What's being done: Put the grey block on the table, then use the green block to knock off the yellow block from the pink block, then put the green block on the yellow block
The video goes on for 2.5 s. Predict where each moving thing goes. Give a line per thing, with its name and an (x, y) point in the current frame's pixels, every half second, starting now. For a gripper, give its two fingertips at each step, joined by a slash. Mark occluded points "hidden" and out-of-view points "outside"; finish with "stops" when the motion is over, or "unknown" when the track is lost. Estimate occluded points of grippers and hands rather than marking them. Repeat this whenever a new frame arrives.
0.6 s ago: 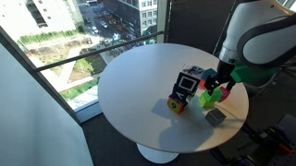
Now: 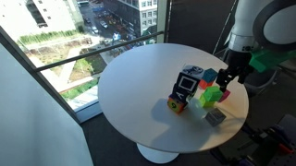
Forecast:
gripper: (240, 83)/(223, 91) (251, 76)/(236, 86) (256, 66)/(243, 77) (258, 59)/(245, 70) (261, 55)/(248, 65) (261, 54)/(248, 64)

